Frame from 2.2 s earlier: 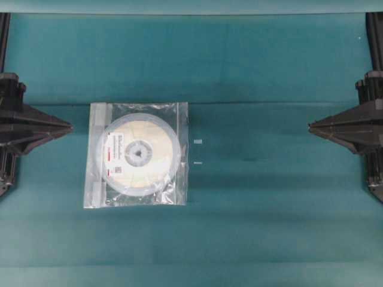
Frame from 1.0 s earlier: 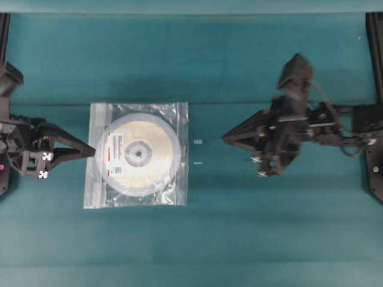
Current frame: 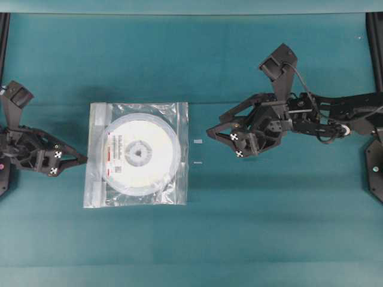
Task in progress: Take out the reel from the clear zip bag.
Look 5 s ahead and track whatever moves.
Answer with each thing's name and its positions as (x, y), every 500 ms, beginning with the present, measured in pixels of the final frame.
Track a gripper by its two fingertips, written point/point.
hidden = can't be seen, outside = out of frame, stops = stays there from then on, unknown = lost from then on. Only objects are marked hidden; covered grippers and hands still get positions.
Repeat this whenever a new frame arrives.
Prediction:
left gripper: (87, 160)/(87, 158) (91, 158)/(91, 156) (96, 156)/(96, 154) stops
right gripper: (206, 132)/(219, 118) (208, 136)/(221, 123) (210, 140)/(222, 127) (208, 146)/(220, 133) (186, 155)/(197, 144) (176, 155)/(187, 144) (171, 154)/(182, 143) (169, 153)/(178, 144) (166, 152)/(175, 145) (167, 150)/(174, 146) (170, 148)/(174, 147)

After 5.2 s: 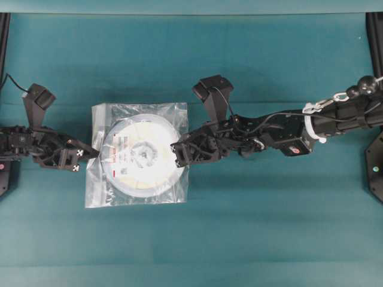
white component reel: (143, 155) (164, 155) (184, 155) (198, 158) (212, 159) (222, 160) (231, 161) (236, 161) stops
right gripper: (171, 146)/(174, 147) (192, 145)/(195, 147) (213, 146)/(215, 148) (227, 148)/(229, 149) (241, 152)/(243, 150) (252, 154)/(254, 151) (261, 154)/(263, 152) (265, 154)/(267, 152) (267, 154)/(269, 152) (265, 156)/(271, 150) (261, 158)/(273, 145)

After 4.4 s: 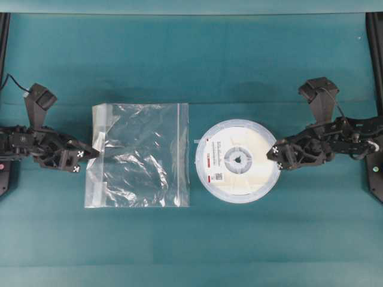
left gripper: (99, 155)/(99, 152) (101, 155)/(100, 152) (102, 156)/(96, 151) (94, 158)/(85, 149) (85, 159)/(73, 146) (67, 156)/(60, 137) (62, 153)/(58, 127) (57, 147)/(56, 115) (56, 144)/(55, 111) (54, 142)/(54, 108) (54, 142)/(54, 108)
right gripper: (266, 155)/(271, 151) (262, 158)/(272, 146) (261, 157)/(273, 144) (262, 155)/(275, 142) (264, 152)/(278, 139) (270, 146)/(282, 133) (278, 139)/(285, 115) (292, 135)/(294, 103) (300, 136)/(302, 102) (306, 137)/(307, 102) (306, 137)/(307, 102)

